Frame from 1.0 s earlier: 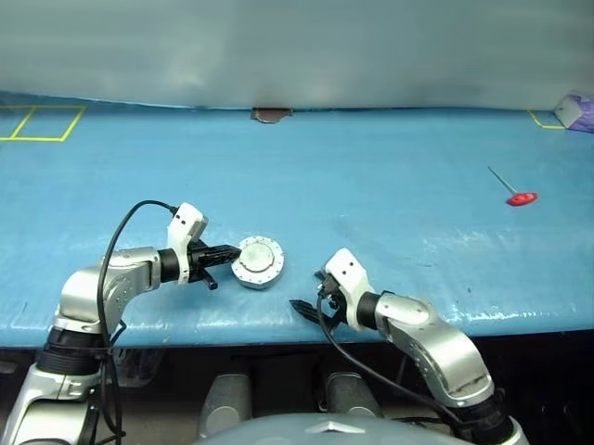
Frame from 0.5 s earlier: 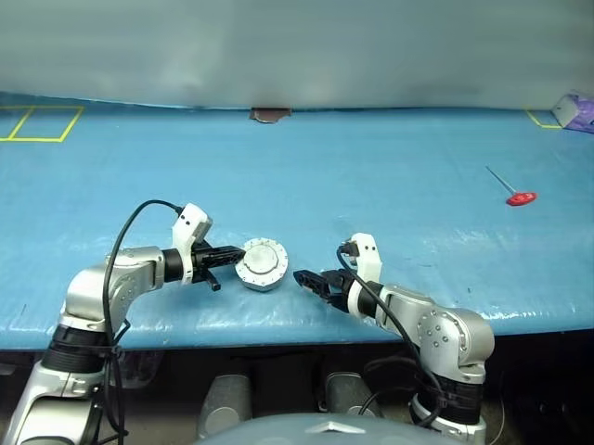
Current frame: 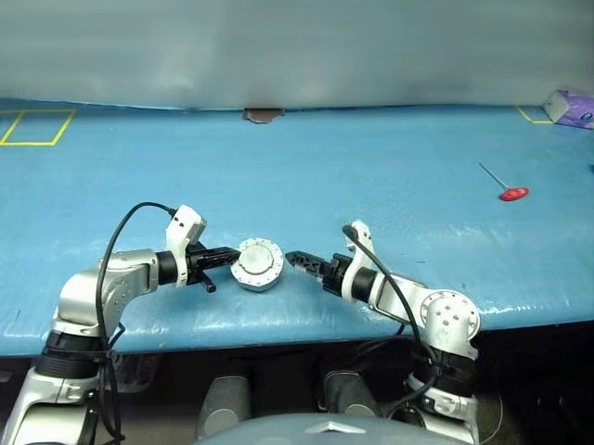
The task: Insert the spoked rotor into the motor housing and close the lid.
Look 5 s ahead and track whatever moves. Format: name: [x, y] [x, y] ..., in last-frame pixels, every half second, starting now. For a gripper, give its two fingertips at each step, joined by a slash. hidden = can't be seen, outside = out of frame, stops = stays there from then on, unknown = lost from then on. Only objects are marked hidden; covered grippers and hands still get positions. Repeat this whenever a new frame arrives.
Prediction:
round silver motor housing with lid: [257, 265] [258, 265] [258, 265] [257, 265] [257, 265] [255, 265] [255, 264] [261, 246] [269, 220] [239, 240] [224, 240]
left gripper: [240, 252]/[236, 259] [242, 253]/[237, 260] [240, 254]/[236, 261] [240, 255]/[235, 261] [239, 255]/[235, 261] [236, 256]/[232, 262] [228, 224]/[224, 233] [220, 225]/[219, 241] [233, 243]/[238, 266] [235, 236]/[242, 264] [229, 225]/[234, 253]
right gripper: [285, 255]/[298, 267] [262, 228]/[279, 248] [273, 226]/[288, 245] [266, 246]/[281, 267] [262, 263]/[275, 285] [265, 269]/[275, 283] [267, 268]/[275, 281] [273, 250]/[280, 265] [280, 225]/[287, 240] [254, 244]/[262, 260] [248, 253]/[261, 265]

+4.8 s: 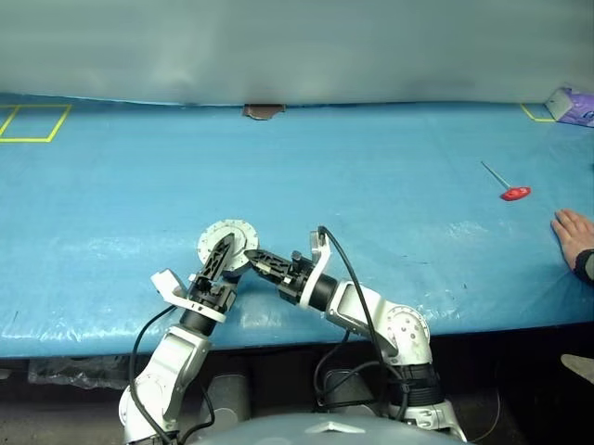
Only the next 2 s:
round silver motor housing with lid: [228, 248] [217, 229] [206, 210] [197, 180] [191, 179]
left gripper: [233, 233]/[239, 262] [222, 215]/[227, 240] [212, 197]/[214, 217] [203, 167]/[205, 186] [198, 160]/[199, 183]
right gripper: [244, 251]/[253, 268] [254, 256]/[273, 261] [265, 261]/[292, 254] [279, 258]/[311, 238] [284, 261]/[318, 238]

